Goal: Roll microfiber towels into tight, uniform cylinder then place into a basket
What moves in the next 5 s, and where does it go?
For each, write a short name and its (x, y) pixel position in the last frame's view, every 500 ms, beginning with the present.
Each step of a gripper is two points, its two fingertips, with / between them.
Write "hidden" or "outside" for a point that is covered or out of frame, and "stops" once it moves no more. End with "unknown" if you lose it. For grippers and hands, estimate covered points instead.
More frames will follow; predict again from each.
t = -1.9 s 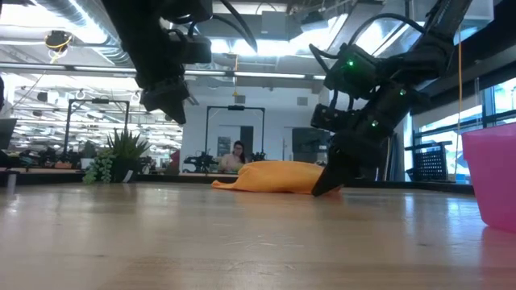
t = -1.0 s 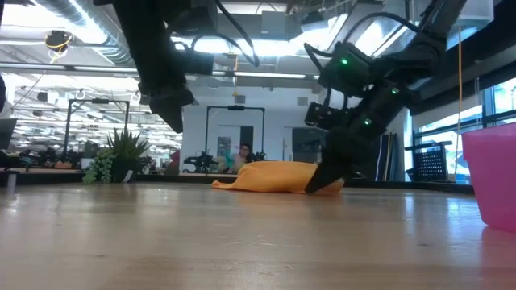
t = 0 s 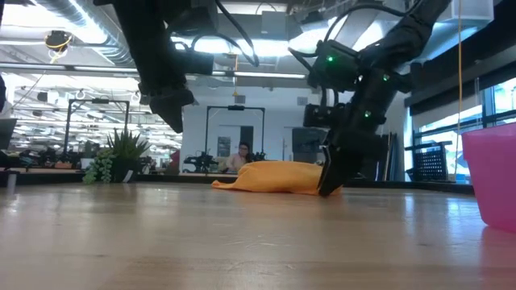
orange microfiber towel: (281, 177) (281, 177) (281, 177) (281, 177) (281, 177) (281, 177) (282, 178) (282, 176) (275, 163) (260, 137) (245, 111)
robot's left gripper: (181, 130)/(181, 130) (182, 130)/(182, 130) (193, 134)/(196, 137) (208, 157)/(214, 158) (217, 176)/(224, 176) (215, 176)/(222, 177) (216, 186)/(222, 188) (216, 182)/(216, 182) (210, 131)/(210, 131) (196, 83)/(196, 83) (186, 34)/(186, 34)
robot's right gripper: (320, 194)/(318, 191) (319, 193)/(319, 193) (319, 193)/(319, 193) (319, 193)/(319, 193) (319, 193)/(319, 193) (319, 193)/(319, 193) (319, 193)/(319, 193) (321, 194)/(321, 194) (322, 147)/(322, 147) (318, 86)/(318, 86) (308, 28)/(308, 28)

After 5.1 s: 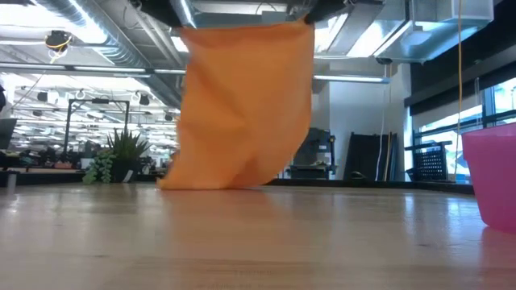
orange microfiber towel: (242, 106) (247, 103) (252, 101) (256, 125) (258, 139) (255, 148) (253, 154) (255, 158) (257, 163) (254, 169) (248, 175)
robot's left gripper: (183, 29)/(183, 29) (193, 15)/(193, 15) (196, 18)/(196, 18) (187, 48)/(187, 48) (171, 74)/(171, 74) (129, 106)/(129, 106) (143, 113)/(143, 113) (179, 121)/(179, 121) (185, 126)/(185, 126) (186, 130)/(186, 130) (186, 146)/(186, 146)
robot's right gripper: (307, 22)/(307, 22) (306, 29)/(306, 29) (307, 24)/(307, 24) (323, 58)/(323, 58) (346, 94)/(345, 94) (376, 98)/(376, 99) (365, 112)/(365, 112) (341, 129)/(341, 129) (336, 137)/(336, 137) (330, 142)/(330, 142) (330, 142)/(330, 142)

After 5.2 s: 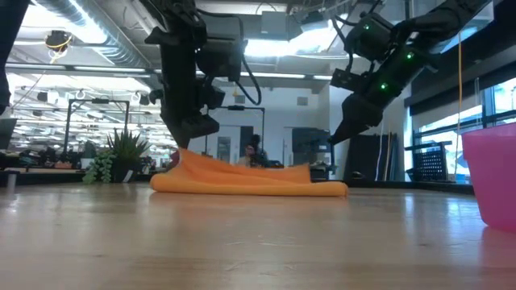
orange microfiber towel: (245, 178) (245, 180) (245, 182) (245, 182) (237, 184) (234, 185) (233, 186) (231, 187) (233, 189) stops
robot's left gripper: (185, 147)/(185, 147) (197, 145)/(200, 148) (195, 168)/(199, 170) (172, 186)/(174, 188) (182, 193)/(183, 194) (205, 152)/(206, 153) (183, 154)/(185, 157) (159, 185)/(160, 188) (173, 191)/(173, 192) (169, 150)/(169, 151) (170, 128)/(171, 126)
robot's right gripper: (330, 143)/(330, 142) (327, 143)/(330, 141) (320, 159)/(317, 160) (318, 194)/(318, 191) (315, 188)/(318, 183) (298, 145)/(301, 142) (288, 165)/(287, 166) (285, 193)/(286, 191) (285, 192)/(286, 189) (295, 155)/(288, 150) (320, 194)/(302, 185)

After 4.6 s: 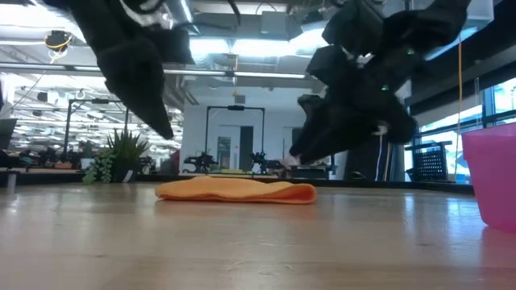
orange microfiber towel: (235, 190) (235, 190) (235, 190) (234, 186) (235, 175) (245, 173) (251, 171) (252, 170) (252, 170) (256, 171) (257, 173)
robot's left gripper: (171, 139)/(172, 138) (171, 127)/(171, 126) (171, 127)/(172, 126) (166, 128)/(165, 128) (164, 129)/(162, 129) (164, 129)/(162, 129) (164, 129)/(163, 129) (187, 132)/(190, 135) (209, 161)/(212, 163) (207, 185)/(210, 187) (206, 186)/(208, 188)
robot's right gripper: (303, 159)/(291, 153) (319, 200)/(302, 190) (307, 201)/(302, 198) (287, 182)/(287, 182) (258, 144)/(258, 144) (272, 154)/(272, 154) (273, 148)/(273, 148) (270, 146)/(270, 146) (271, 147)/(271, 147) (276, 148)/(276, 148) (279, 151)/(280, 151)

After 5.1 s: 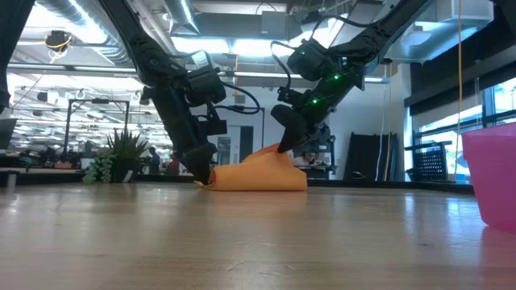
orange microfiber towel: (257, 173) (253, 181) (244, 181) (242, 182) (235, 185) (215, 189) (198, 188) (185, 188) stops
robot's left gripper: (206, 186)/(208, 188) (205, 186)/(207, 188) (200, 161)/(202, 162) (217, 161)/(218, 162) (193, 188)/(194, 190) (157, 200)/(152, 201) (150, 158)/(145, 159) (111, 129)/(99, 129) (109, 125)/(96, 125) (113, 132)/(102, 132) (119, 128)/(108, 129)
robot's right gripper: (279, 150)/(279, 150) (275, 149)/(281, 149) (270, 148)/(274, 150) (273, 184)/(277, 184) (269, 191)/(273, 191) (265, 194)/(268, 198) (277, 143)/(277, 143) (284, 98)/(276, 98) (292, 95)/(277, 96) (273, 131)/(262, 126) (263, 149)/(252, 139)

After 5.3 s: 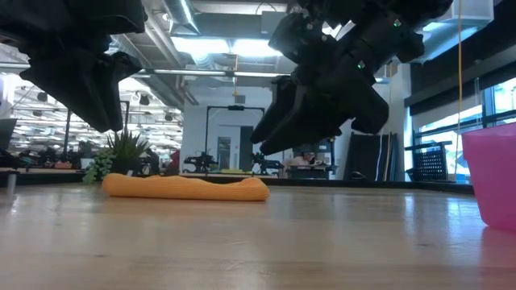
robot's left gripper: (118, 129)/(107, 129) (122, 134)/(113, 134) (120, 134)/(112, 134) (127, 153)/(116, 157) (124, 168)/(113, 174) (115, 177)/(104, 183) (123, 176)/(110, 183) (129, 178)/(118, 186) (115, 193)/(114, 194) (117, 178)/(117, 178) (137, 159)/(137, 159)
robot's right gripper: (263, 149)/(252, 139) (263, 149)/(253, 139) (263, 149)/(253, 140) (261, 170)/(250, 157) (251, 198)/(243, 181) (249, 198)/(247, 190) (250, 195)/(250, 194) stops

